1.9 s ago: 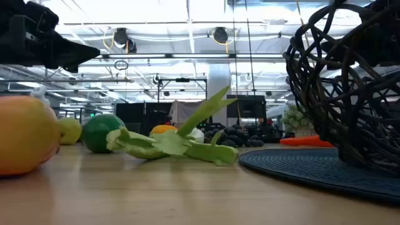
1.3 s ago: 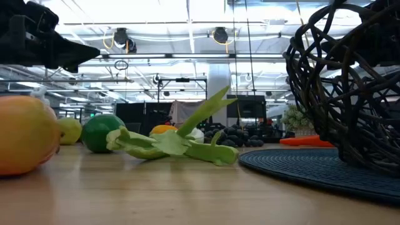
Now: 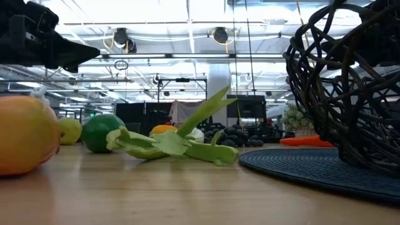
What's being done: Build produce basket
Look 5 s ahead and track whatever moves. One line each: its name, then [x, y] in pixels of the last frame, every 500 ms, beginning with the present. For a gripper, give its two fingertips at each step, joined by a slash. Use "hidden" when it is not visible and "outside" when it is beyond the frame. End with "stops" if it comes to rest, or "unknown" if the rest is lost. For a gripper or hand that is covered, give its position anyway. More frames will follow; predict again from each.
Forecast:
robot's left gripper: [100, 53]/[98, 52] [100, 53]/[98, 52] [100, 53]/[98, 52] [100, 53]/[98, 52] [100, 54]/[99, 53] [100, 51]/[99, 50] outside outside outside outside outside
robot's right gripper: [321, 61]/[321, 61] [321, 61]/[321, 61] [321, 61]/[321, 61] [321, 61]/[321, 61] [321, 61]/[321, 61] [321, 61]/[321, 61] [321, 61]/[321, 61] [320, 48]/[320, 48] [316, 50]/[316, 50] [314, 52]/[314, 52] [309, 50]/[309, 50]

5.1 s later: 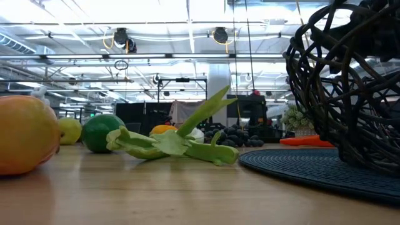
celery bunch: [176, 139] [176, 139] [176, 139] [176, 139] [176, 139] [176, 139] [191, 126] [205, 114] [220, 101] [199, 41] [186, 26]
robot's left gripper: outside outside outside [146, 44]/[139, 40] [164, 80]/[150, 83] [166, 132]/[148, 140] [172, 142]/[154, 150] [184, 141]/[175, 146] [197, 72]/[192, 77] [183, 11]/[181, 14] outside
robot's right gripper: [310, 39]/[310, 39] outside [293, 10]/[293, 10] [280, 26]/[280, 26] [285, 46]/[285, 46] [279, 46]/[279, 46] [279, 45]/[279, 45] [278, 42]/[278, 42] [277, 41]/[277, 41] [275, 43]/[275, 43] [273, 48]/[273, 48]

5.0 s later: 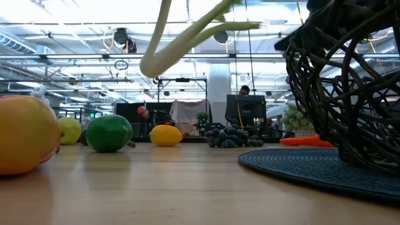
celery bunch: [186, 26] [209, 16] [229, 13] [237, 14] [237, 14] [238, 14] [246, 10] [257, 1] hidden [370, 20] [360, 31]
robot's right gripper: [273, 48]/[273, 48] [270, 38]/[270, 45] [263, 11]/[261, 23] outside/[260, 8] outside/[260, 5] [259, 2]/[259, 4] outside outside outside outside outside

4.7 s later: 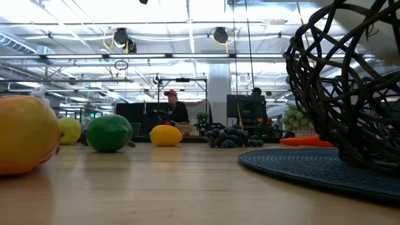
celery bunch: [370, 20] [353, 39] [335, 58] [325, 69] stops
orange-red mango: [16, 135] [16, 135] [16, 135] [16, 135] [16, 135] [16, 135] [16, 135] [18, 134] [23, 132] [27, 130] [83, 85]
robot's left gripper: outside outside [185, 0]/outside outside [181, 6]/outside [166, 19]/[160, 10] [141, 34]/[128, 24] [75, 46]/[31, 25] [69, 102]/outside [70, 139]/outside [104, 106]/[51, 112]
robot's right gripper: outside [347, 15]/[346, 20] [330, 35]/[332, 48] [314, 21]/[316, 43] [303, 1]/[303, 20] outside/[292, 1] outside/[287, 6] outside/[287, 6] outside outside/[283, 4] outside

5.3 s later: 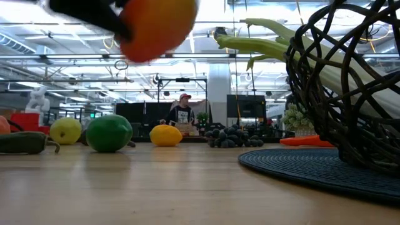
orange-red mango: [157, 21] [188, 0] hidden hidden hidden hidden hidden hidden hidden [399, 61] hidden
robot's left gripper: [166, 36]/[137, 38] outside outside outside outside outside outside outside outside outside outside

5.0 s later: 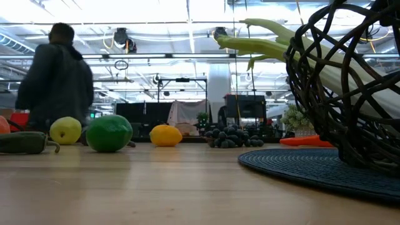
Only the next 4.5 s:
dark green chili pepper: [16, 142] [16, 142] [16, 142] [16, 142] [16, 142] [16, 142] [16, 142] [26, 123] [63, 56] [116, 8]
robot's left gripper: outside outside [128, 28]/[117, 21] [62, 18]/[37, 0] [40, 79]/[22, 86] [35, 126]/[18, 138] [47, 140]/[35, 147] [60, 126]/[51, 130] [108, 50]/[99, 48] outside

